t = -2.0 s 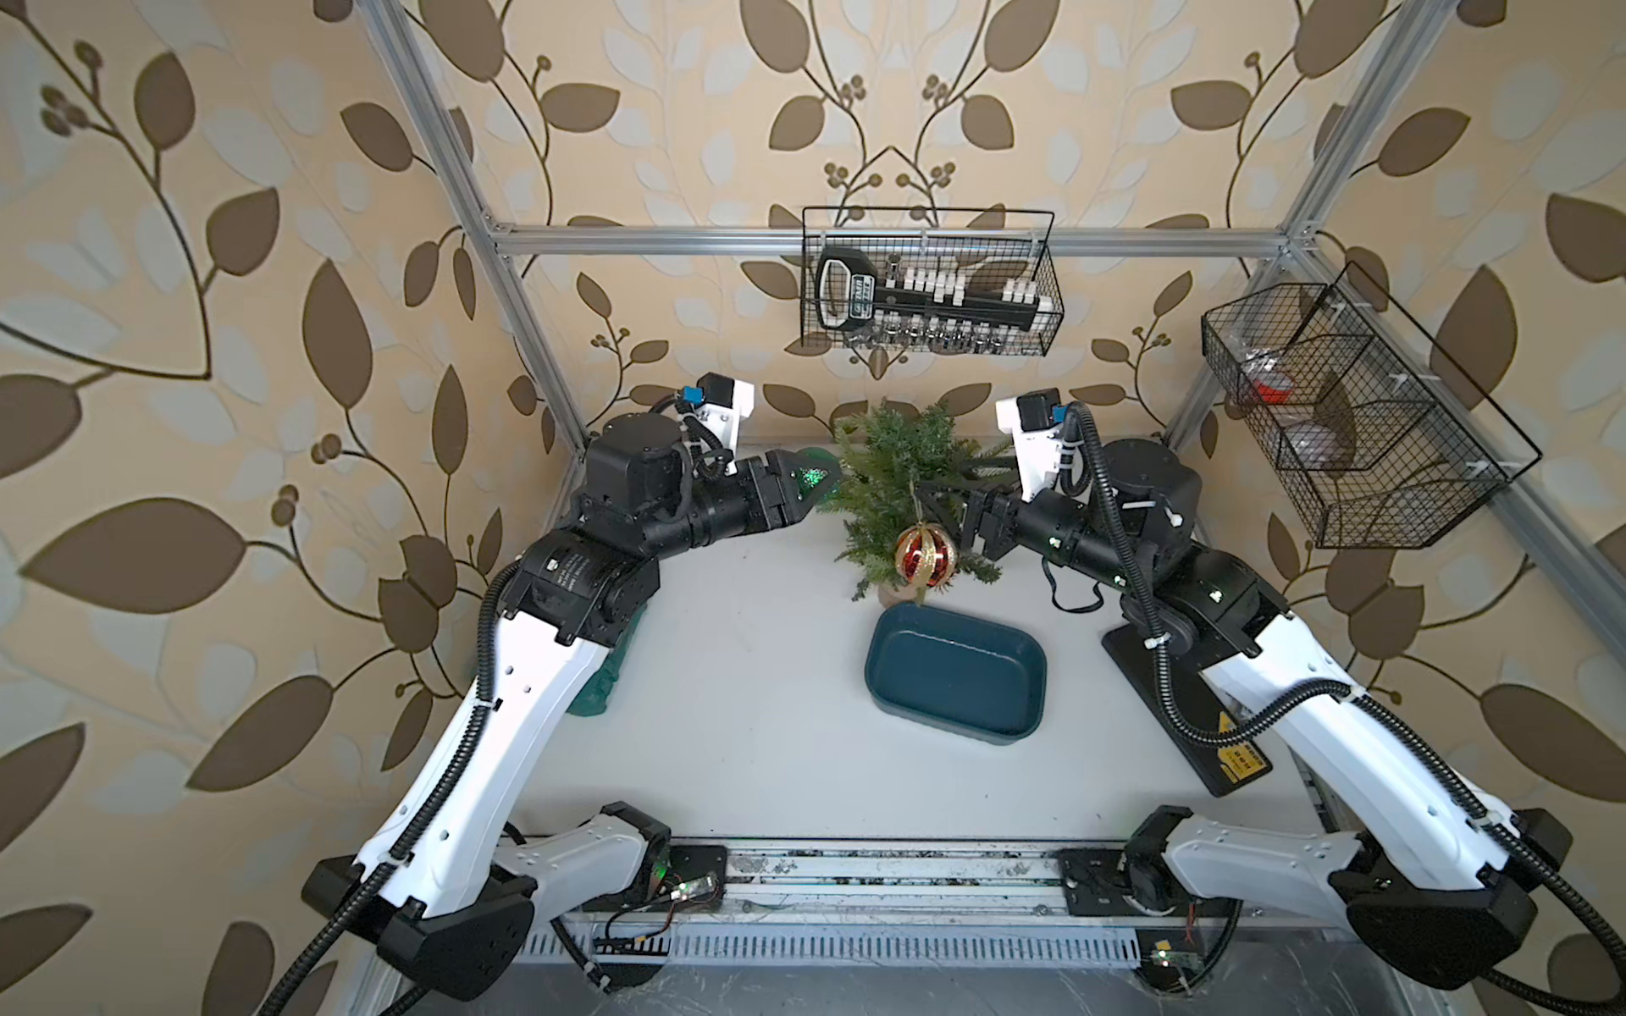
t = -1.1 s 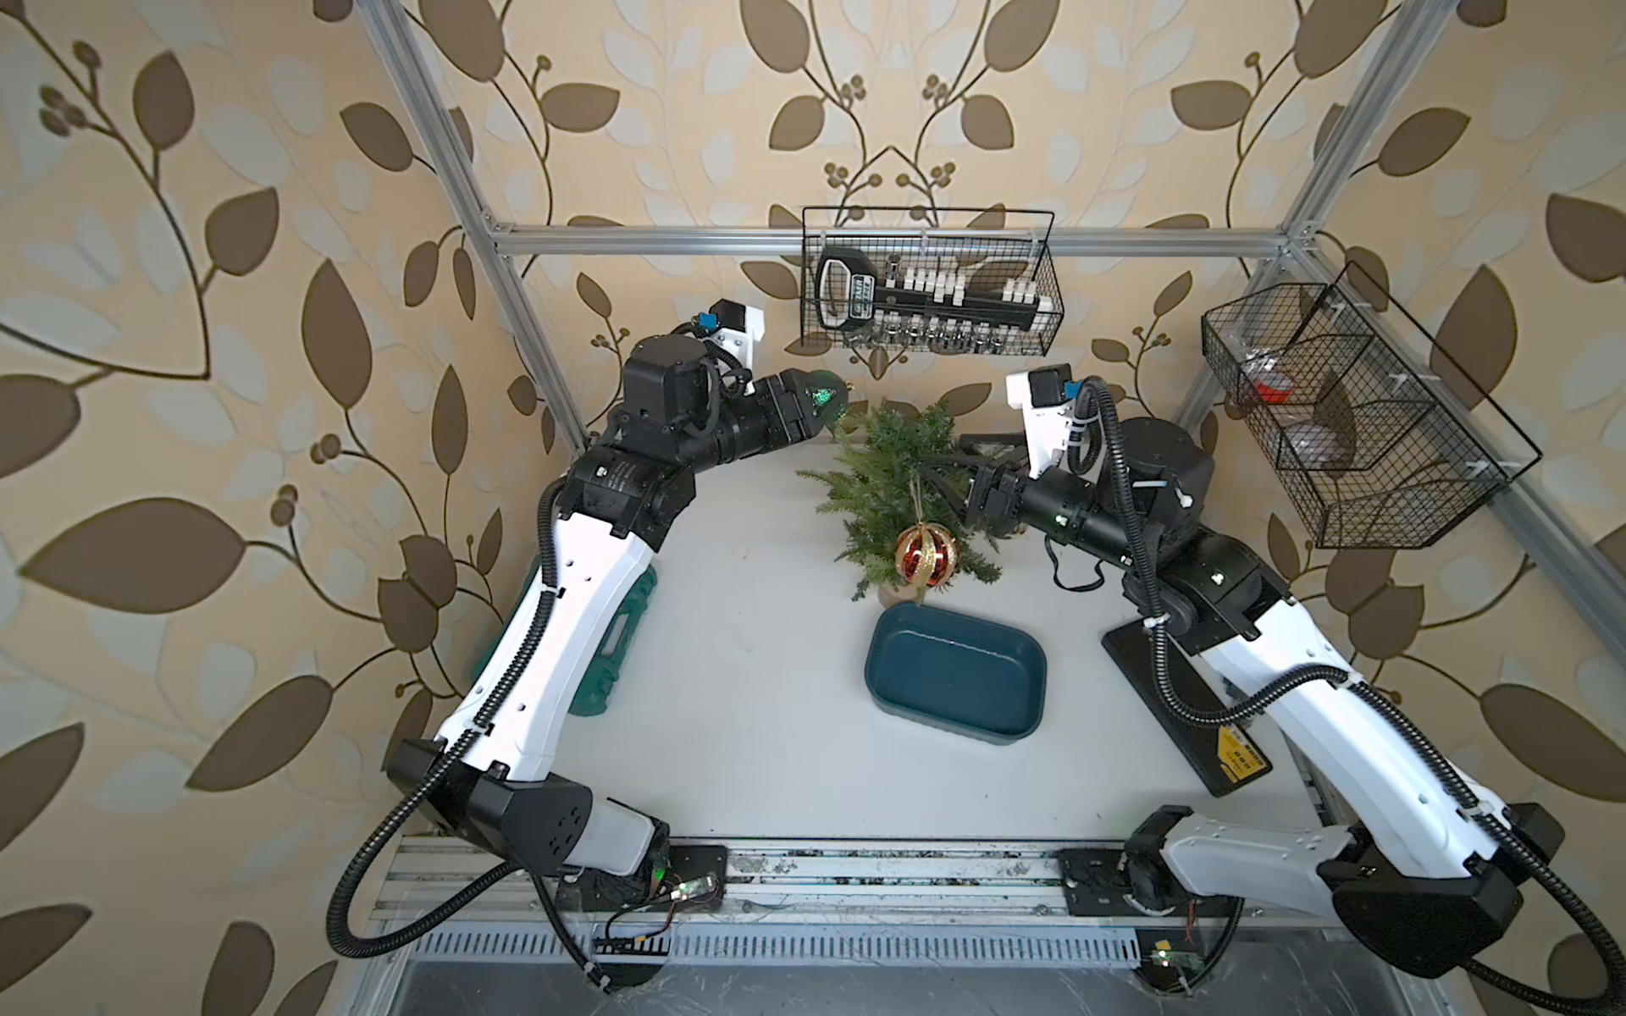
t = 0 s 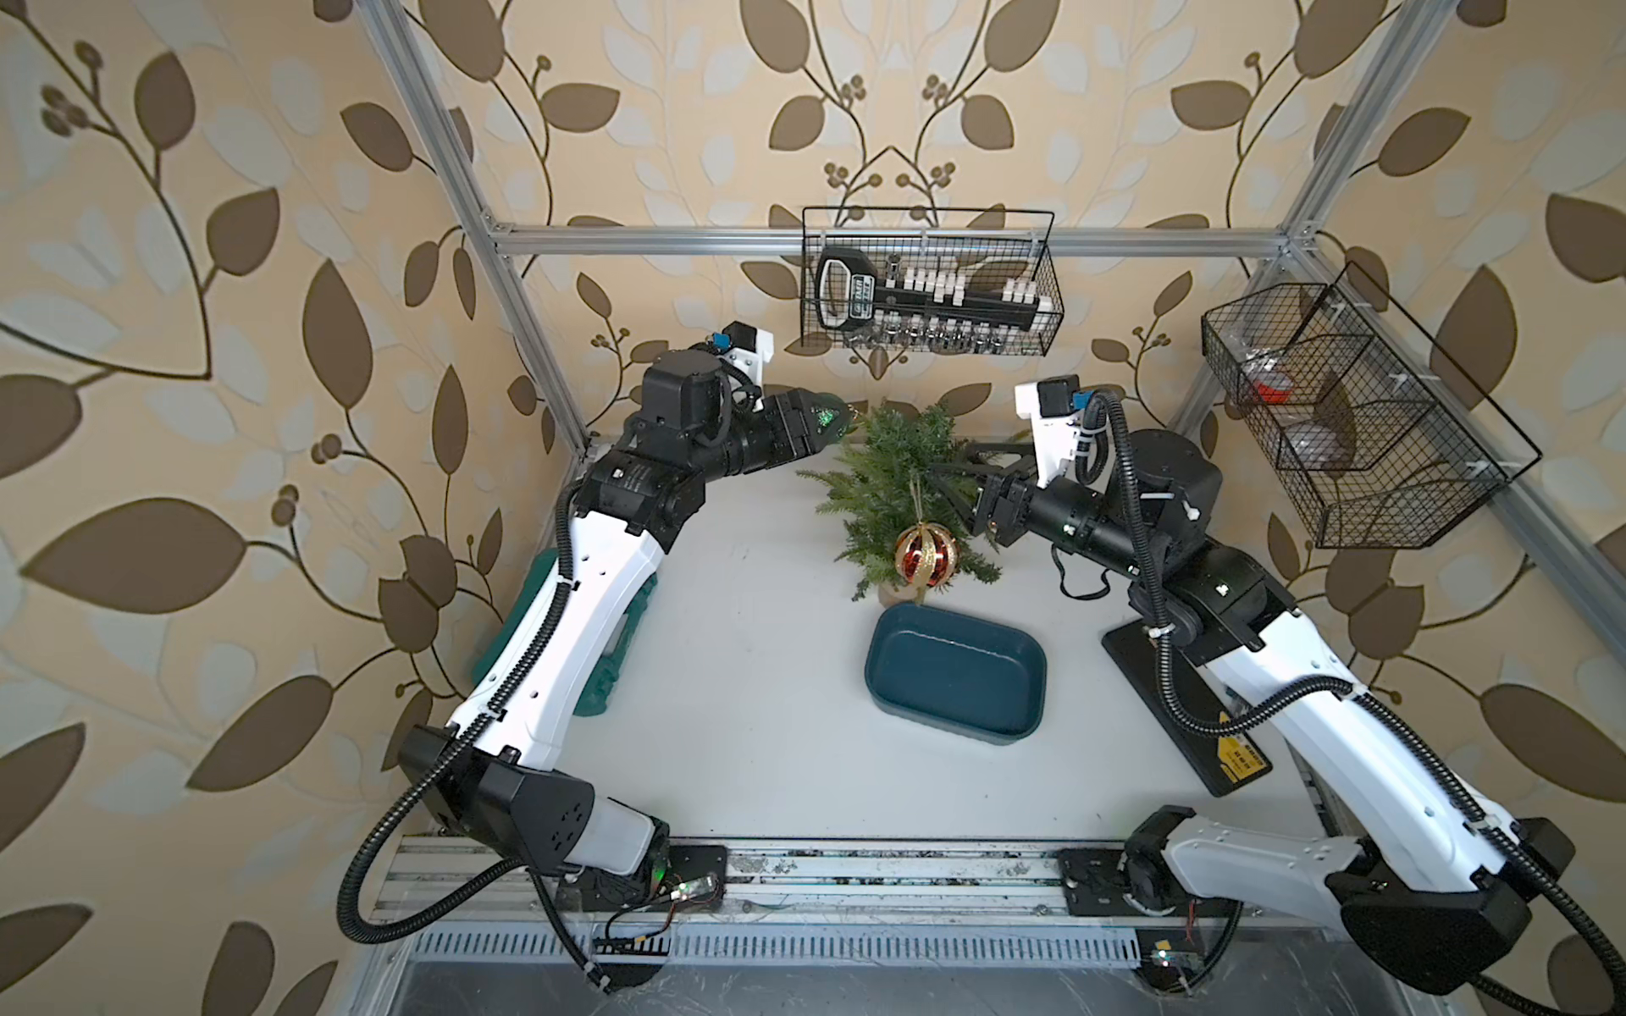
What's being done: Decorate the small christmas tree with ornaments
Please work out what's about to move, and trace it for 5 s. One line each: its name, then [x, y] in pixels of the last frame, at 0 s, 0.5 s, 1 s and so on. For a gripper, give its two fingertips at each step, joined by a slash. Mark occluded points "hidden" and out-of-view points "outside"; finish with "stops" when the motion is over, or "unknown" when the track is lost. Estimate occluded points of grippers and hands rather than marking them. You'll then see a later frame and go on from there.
green ball ornament: [826, 417] [814, 428] stops
robot's left gripper: [815, 422]/[846, 411] [802, 433]/[833, 423] [798, 446]/[828, 436] [798, 444]/[828, 434] [796, 435]/[827, 424] [787, 434]/[817, 422] [795, 448]/[823, 436] stops
robot's right gripper: [929, 469]/[965, 451] [930, 469]/[965, 452] [933, 472]/[967, 453] [930, 476]/[963, 458] [924, 479]/[956, 461] [930, 478]/[962, 459] [933, 478]/[964, 459] [930, 484]/[961, 466] [886, 444]/[905, 435] [847, 440]/[866, 435] [842, 432]/[861, 429]

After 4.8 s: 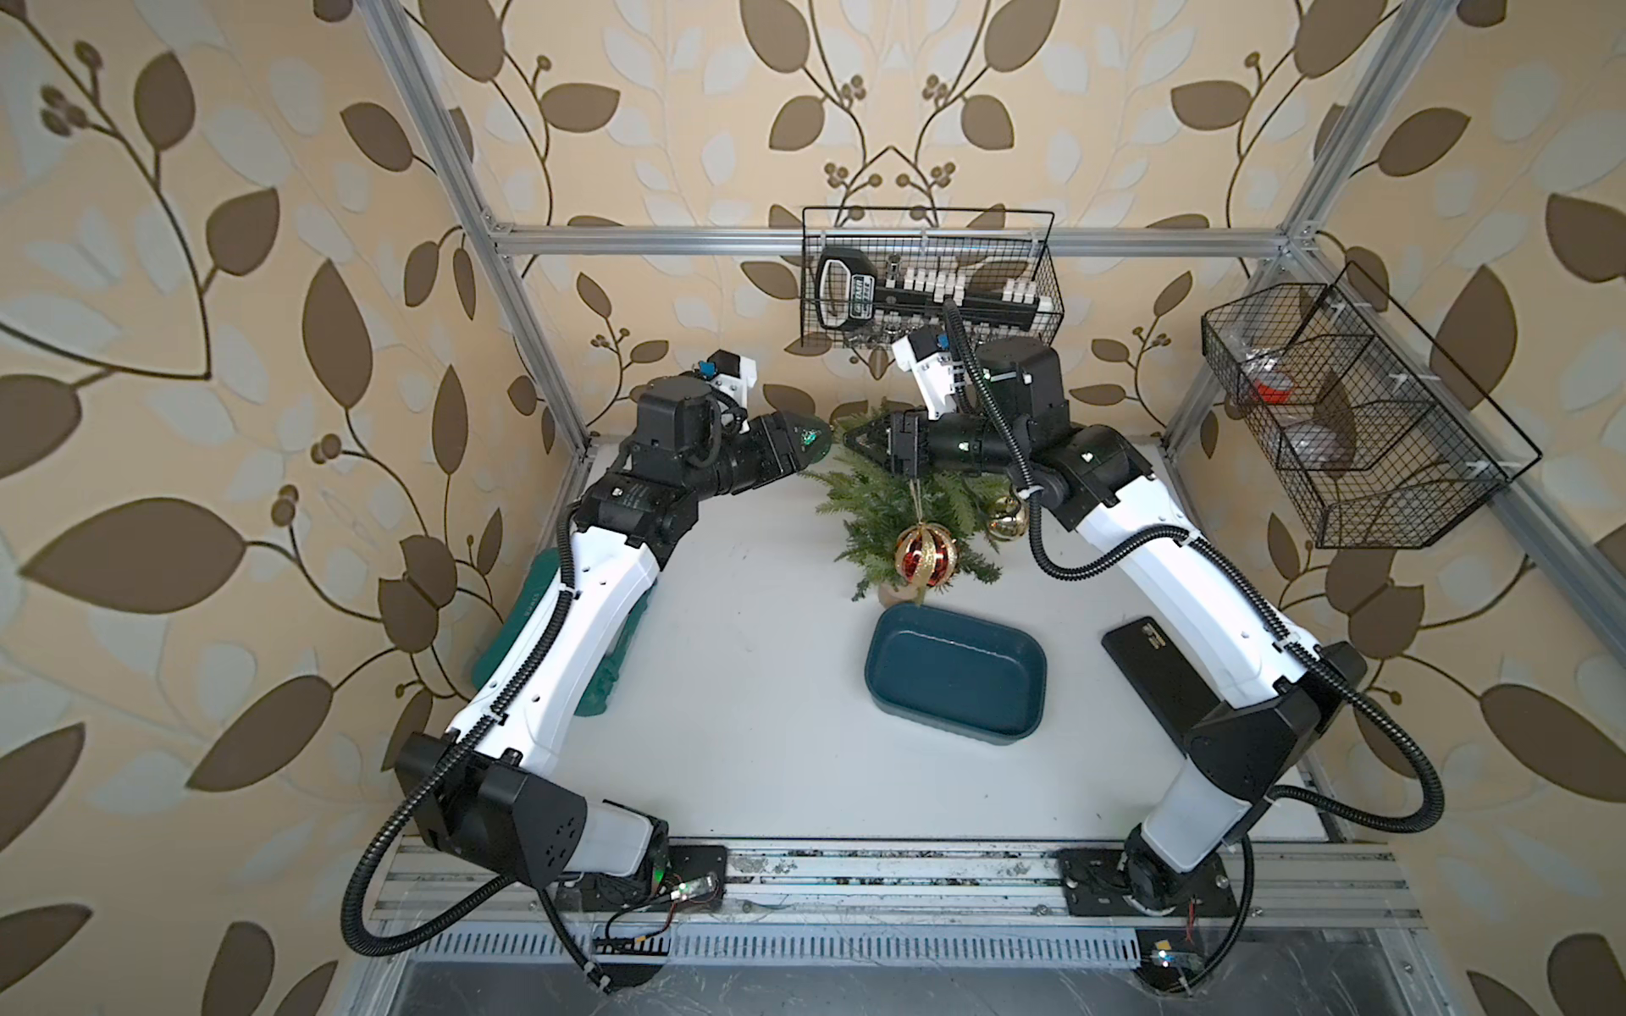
green ball ornament: [808, 439] [808, 439] [808, 439] [808, 441] [807, 447] [815, 473] [827, 500] [823, 495] [834, 492] stops
robot's left gripper: [799, 443]/[827, 431] [799, 442]/[827, 430] [800, 442]/[827, 429] [800, 442]/[827, 429] [800, 446]/[827, 433] [793, 465]/[820, 452] [782, 474]/[819, 456] [777, 503]/[814, 485] [781, 531]/[821, 510] [782, 554]/[825, 532] [806, 599]/[853, 583]
robot's right gripper: [847, 437]/[868, 433] [843, 431]/[854, 430] [845, 433]/[855, 432] [849, 439]/[850, 439] [854, 431]/[856, 431] [853, 432]/[855, 432] [848, 435]/[853, 435] [845, 435]/[866, 432] [857, 448]/[897, 438] [917, 467]/[961, 450] [988, 571]/[1034, 552]

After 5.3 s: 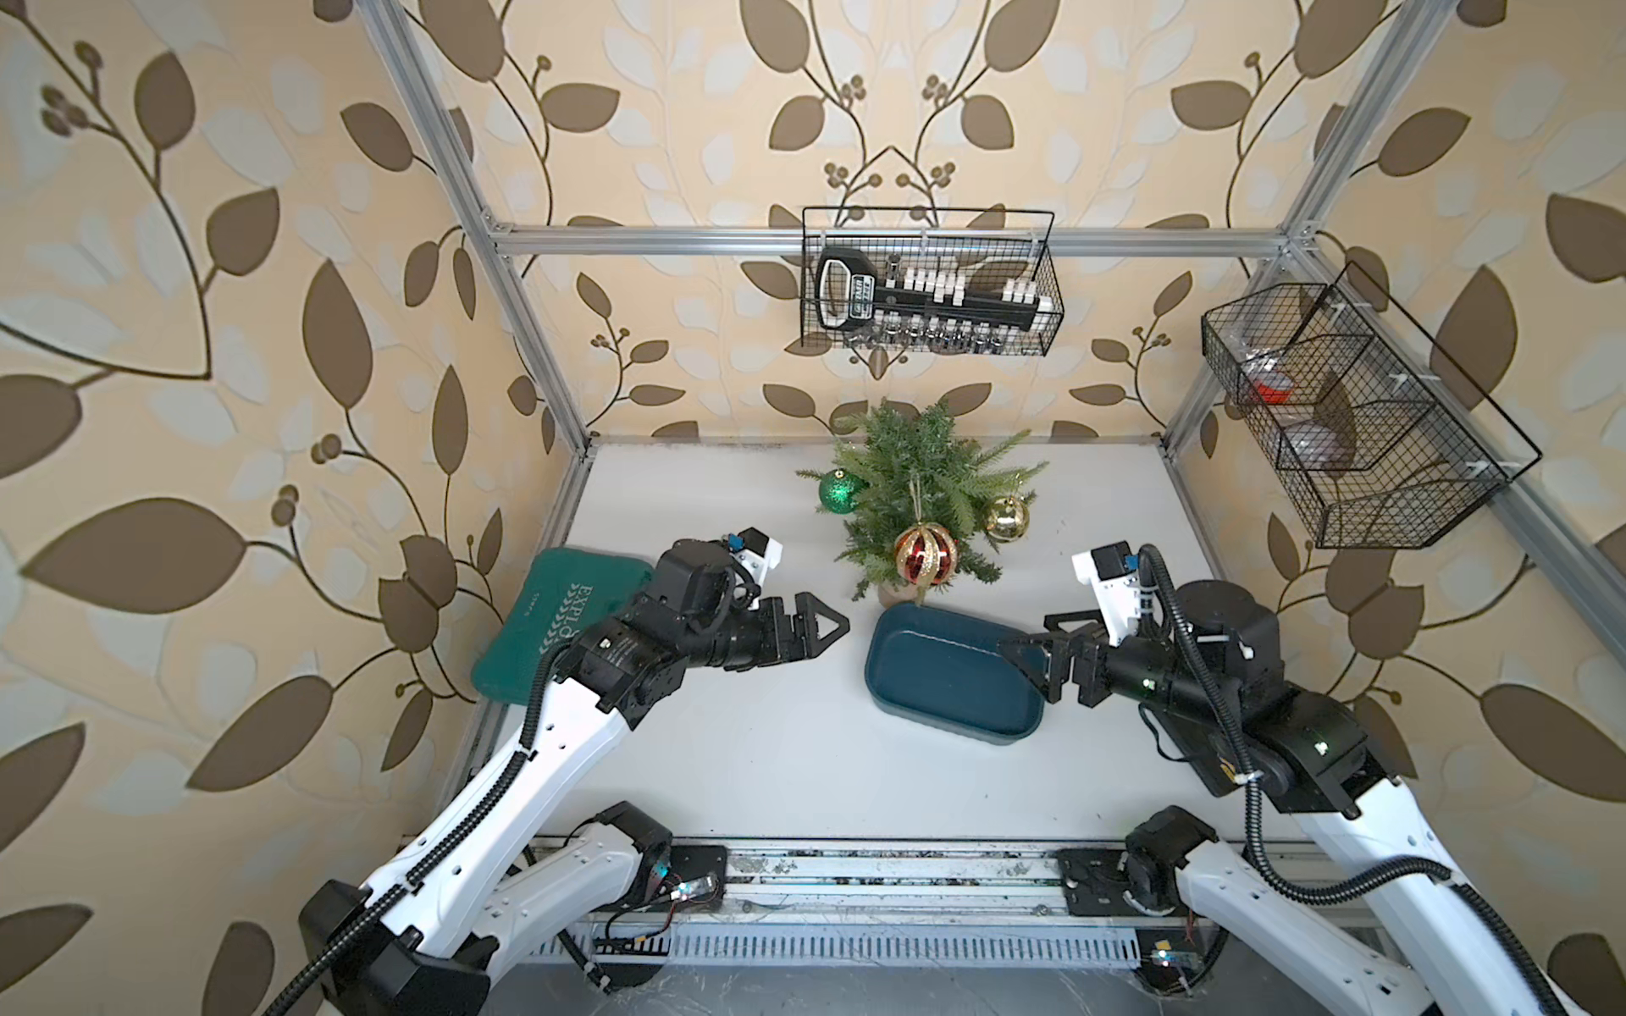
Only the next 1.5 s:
robot's left gripper: [794, 637]/[846, 625] [718, 646]/[783, 633] [624, 605]/[688, 587] [641, 608]/[703, 598]
robot's right gripper: [999, 644]/[1043, 624] [1024, 635]/[1087, 639] [1126, 573]/[1194, 606] [1088, 583]/[1152, 601]

